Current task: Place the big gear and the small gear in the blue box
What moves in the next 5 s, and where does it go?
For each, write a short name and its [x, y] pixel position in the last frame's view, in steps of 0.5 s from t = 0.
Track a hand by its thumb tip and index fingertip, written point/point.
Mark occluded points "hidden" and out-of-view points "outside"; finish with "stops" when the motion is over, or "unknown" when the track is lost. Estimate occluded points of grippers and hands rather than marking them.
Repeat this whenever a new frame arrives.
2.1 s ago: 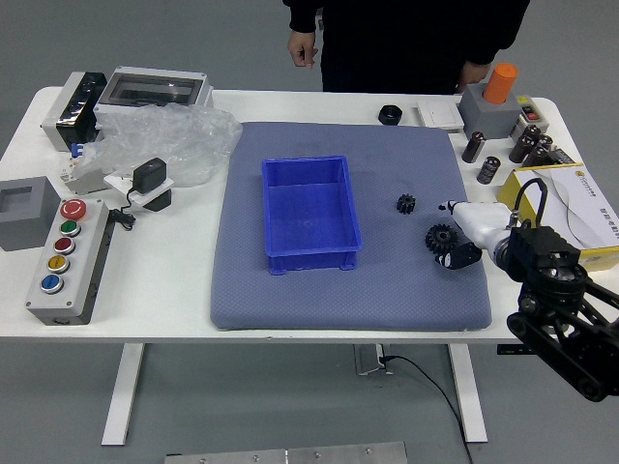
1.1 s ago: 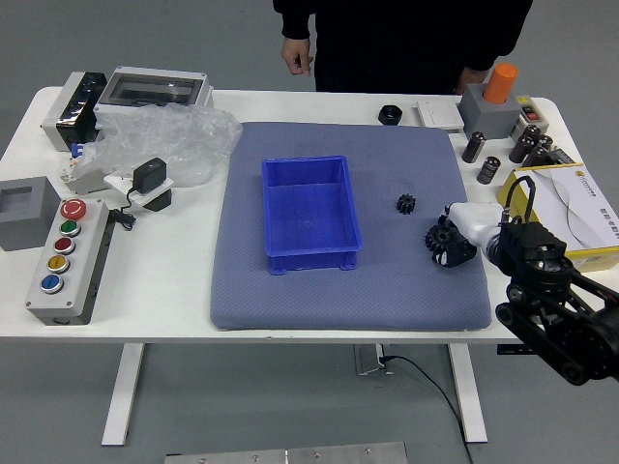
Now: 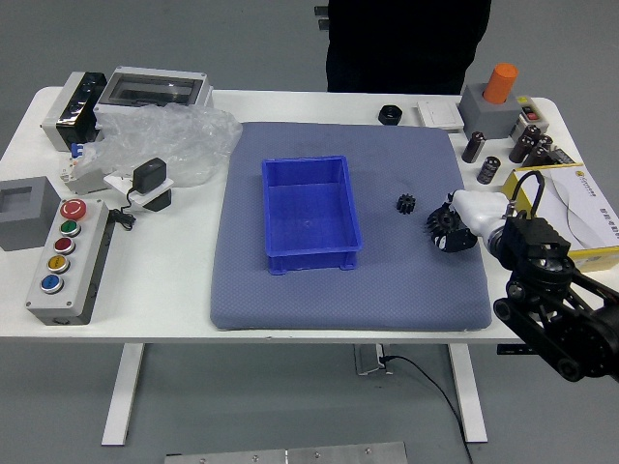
big black gear: [442, 222] [427, 195] [371, 170] [311, 183] [282, 213] stops
white and black robot hand: [435, 239]/[444, 207] [419, 212]/[428, 178] [364, 190]/[371, 151] [308, 196]/[318, 151] [288, 208]/[307, 148] [337, 178]/[362, 122] [383, 198]/[395, 160] [398, 208]/[408, 181] [398, 213]/[407, 187] [396, 214]/[406, 191] [402, 213]/[407, 191]

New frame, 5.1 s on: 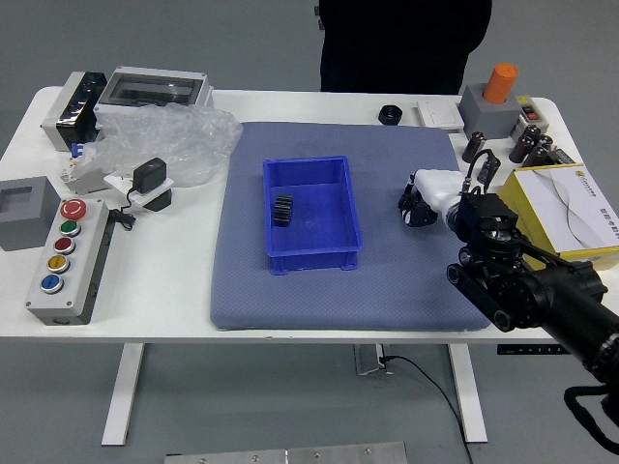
small black gear: [408, 203] [408, 201] [407, 200] [407, 200] [407, 200] [407, 200] [407, 200] [408, 200] [408, 198] [410, 191] [405, 171]
white and black robot hand: [403, 213]/[407, 191] [407, 208]/[408, 186] [410, 200]/[409, 179] [404, 198]/[411, 177] [401, 205]/[413, 183] [398, 210]/[411, 188] [395, 210]/[407, 189] [402, 211]/[407, 189] [404, 209]/[407, 187] [406, 202]/[409, 180] [402, 183]/[404, 160]

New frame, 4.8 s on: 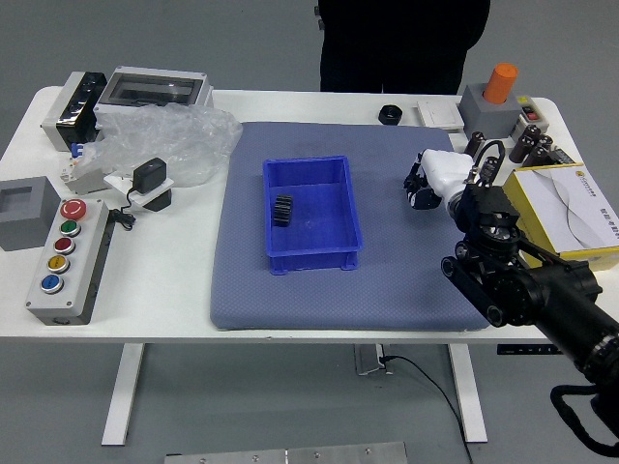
big black gear: [282, 210] [282, 210] [282, 210] [282, 210] [282, 210] [302, 209] [321, 208] [340, 207] [359, 205] [379, 204] [398, 203]
small black gear: [413, 184] [394, 153] [326, 159] [311, 193] [298, 221] [313, 222] [328, 224] [343, 225] [357, 226] [372, 227] [387, 228]
white and black robot hand: [410, 195]/[412, 173] [391, 165]/[393, 141] [326, 174]/[324, 145] [310, 206]/[310, 180] [305, 201]/[327, 138] [324, 195]/[343, 138] [342, 190]/[358, 137] [361, 184]/[374, 137] [380, 179]/[390, 136] [399, 173]/[405, 136] [418, 168]/[421, 135]
human hand on the left: outside outside outside [287, 1]/[277, 7] [289, 77]/[280, 89] outside outside outside outside outside outside

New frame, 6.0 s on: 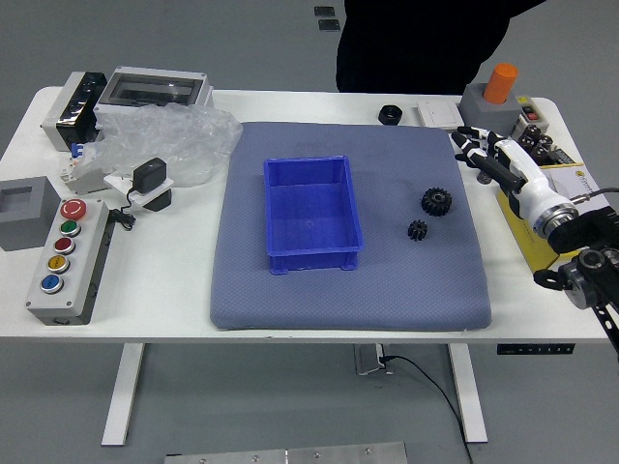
big black gear: [436, 201] [436, 201] [436, 201] [436, 201] [436, 201] [436, 201] [436, 201] [437, 202] [437, 202] [437, 195] [418, 177]
white and black robot hand: [456, 157]/[453, 134] [431, 177]/[448, 152] [426, 184]/[439, 151] [433, 200]/[437, 160] [426, 215]/[430, 176] [426, 218]/[431, 180] [425, 212]/[432, 181] [424, 212]/[435, 185] [425, 212]/[436, 186] [426, 205]/[437, 179] [407, 189]/[419, 160]

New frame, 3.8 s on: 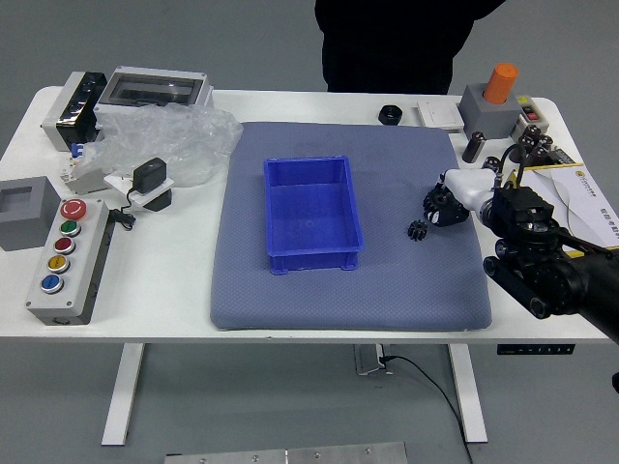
big black gear: [438, 203] [436, 200] [439, 187] [387, 163] [335, 149] [295, 173] [298, 186] stops
white and black robot hand: [426, 214]/[437, 187] [425, 210]/[435, 185] [427, 197]/[440, 170] [378, 177]/[388, 144] [328, 166]/[336, 129] [290, 190]/[295, 152] [297, 197]/[306, 145] [340, 193]/[355, 144] [388, 213]/[403, 184] [402, 232]/[414, 212] [398, 241]/[410, 222]

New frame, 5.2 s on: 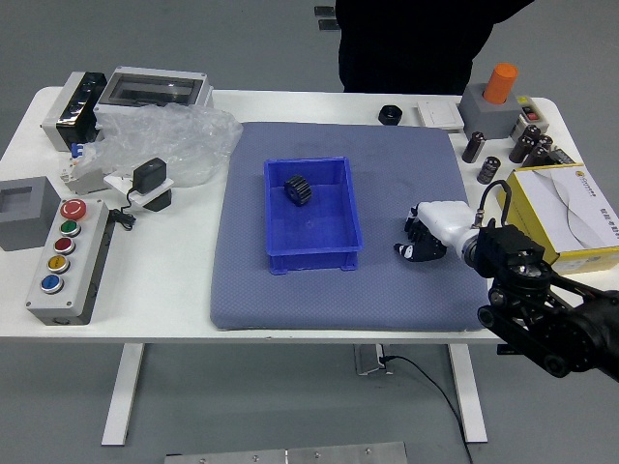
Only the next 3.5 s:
small black gear: [417, 232] [418, 231] [419, 225] [420, 190] [366, 157] [326, 190] [339, 233] [339, 233]
white and black robot hand: [396, 246]/[407, 228] [407, 240]/[410, 226] [410, 235]/[411, 219] [410, 203]/[411, 185] [355, 168]/[355, 148] [311, 194]/[313, 164] [315, 191]/[332, 131] [370, 139]/[402, 94]

